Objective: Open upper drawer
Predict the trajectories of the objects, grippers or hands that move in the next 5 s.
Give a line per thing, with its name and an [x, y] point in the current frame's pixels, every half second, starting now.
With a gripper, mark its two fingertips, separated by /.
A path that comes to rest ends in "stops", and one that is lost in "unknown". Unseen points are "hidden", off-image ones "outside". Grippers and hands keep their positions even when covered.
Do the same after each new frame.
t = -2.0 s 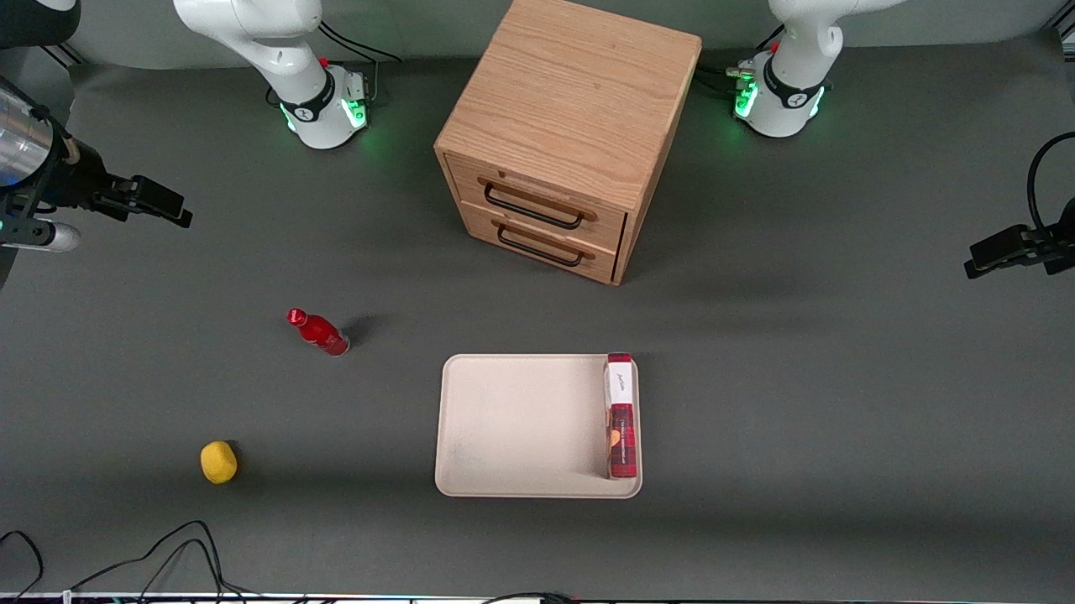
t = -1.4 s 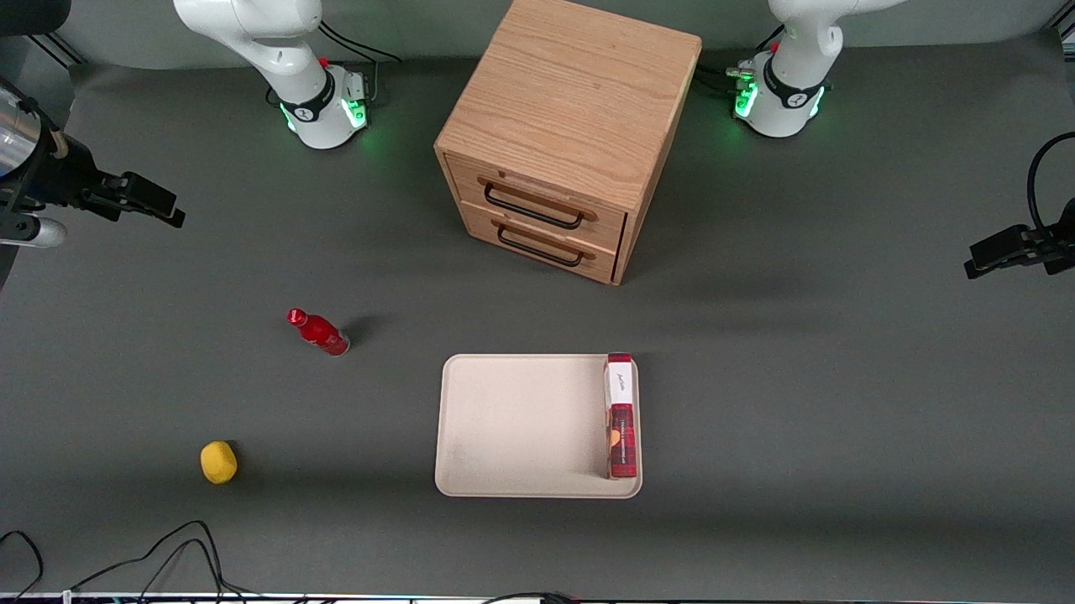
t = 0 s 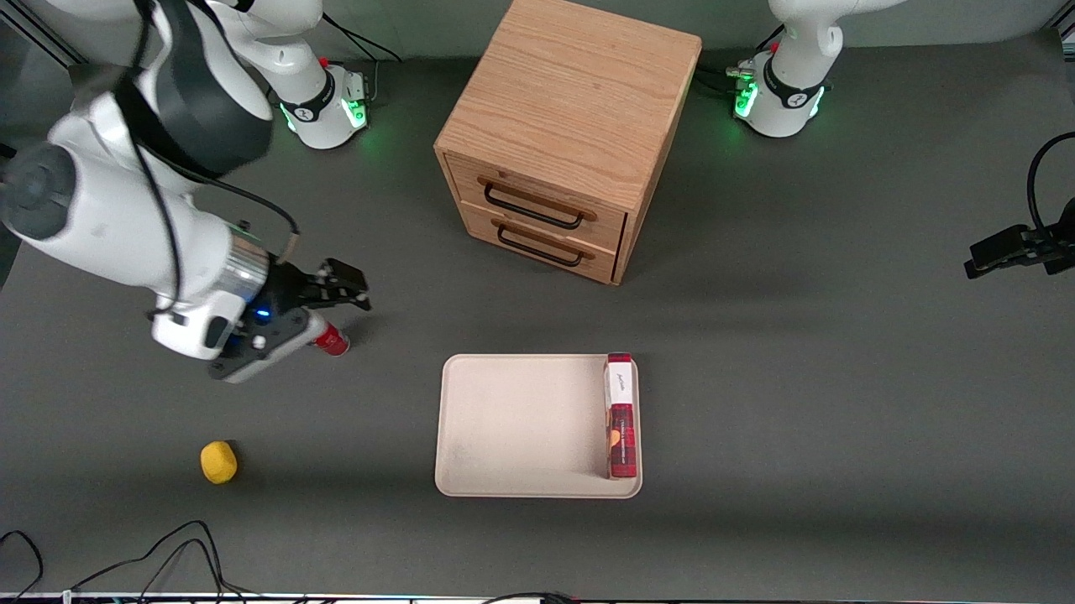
wooden upper drawer with black handle: [559, 141] [559, 141] [559, 141] [559, 141] [559, 141] [559, 141] [559, 141] [559, 142] [557, 146] [553, 155] [549, 164]
gripper: [315, 338]/[369, 306] [416, 330]/[457, 283] [463, 305]/[497, 257] [492, 278]/[521, 231] [502, 261]/[529, 214] [504, 247]/[530, 201] [504, 250]/[530, 204] [506, 255]/[532, 210] [507, 258]/[533, 213] [496, 273]/[524, 229] [494, 281]/[522, 237]

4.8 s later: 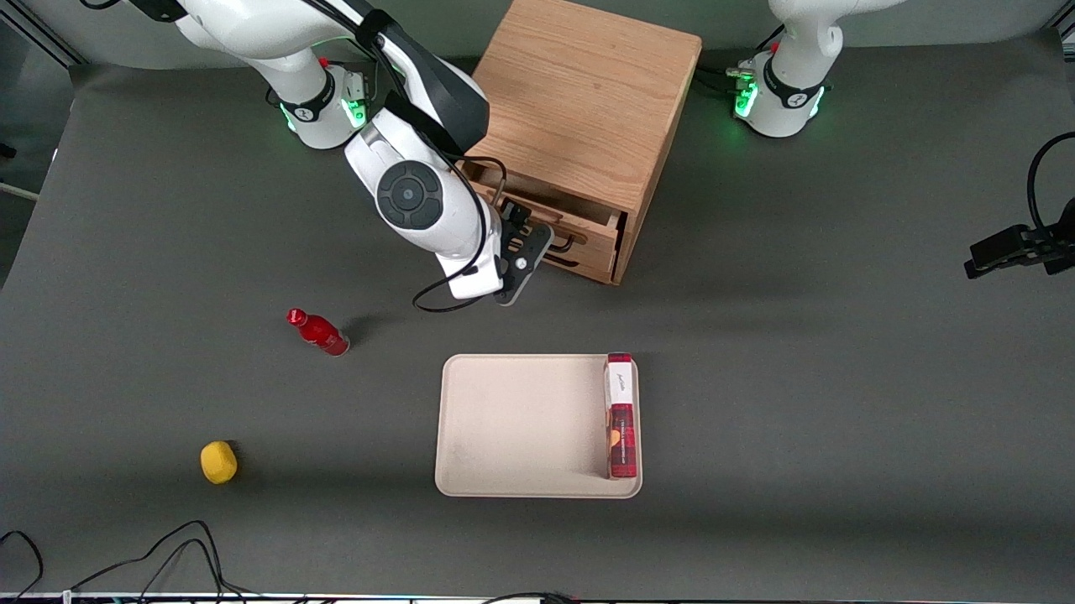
wooden upper drawer with black handle: [551, 159] [547, 169] [543, 180] [537, 192] [534, 199] [531, 207] [526, 217] [521, 231] [515, 244] [511, 255] [508, 262]
gripper: [495, 277]/[522, 232] [490, 289]/[519, 244] [488, 301]/[517, 257] [478, 314]/[508, 270] [474, 324]/[504, 279] [469, 333]/[500, 288] [462, 345]/[493, 300] [457, 357]/[488, 312] [442, 371]/[475, 327] [434, 381]/[469, 337] [434, 390]/[469, 346]

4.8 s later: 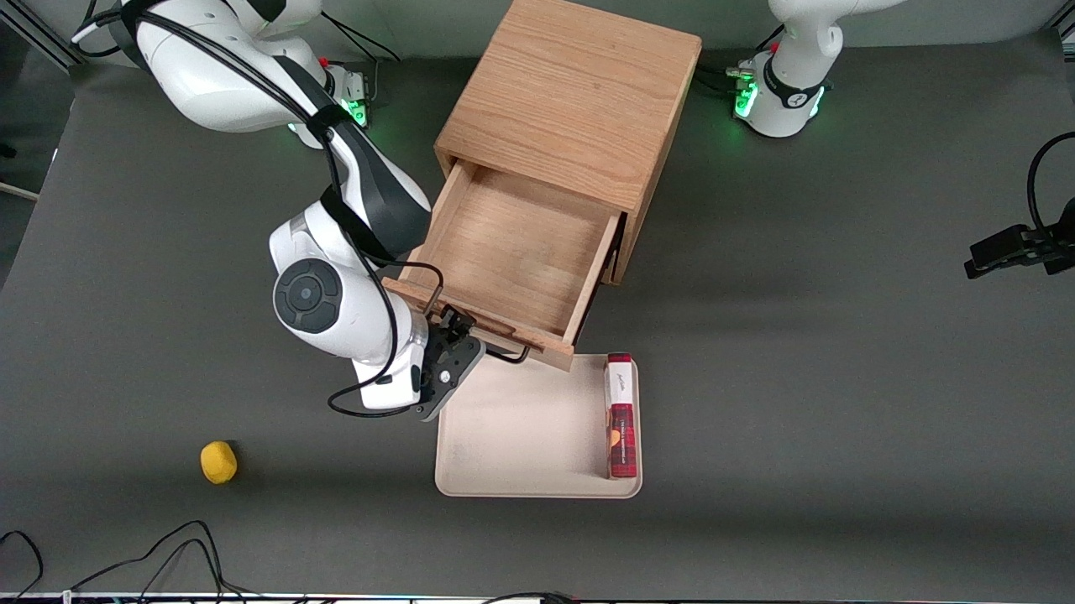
gripper: [433, 386]/[468, 342] [434, 394]/[470, 350] [427, 398]/[464, 355] [411, 395]/[451, 352] [369, 380]/[415, 338] [310, 335]/[363, 303] [202, 275]/[259, 266] [137, 252]/[191, 256] [94, 229]/[152, 237] [86, 229]/[147, 237] [104, 236]/[166, 240]

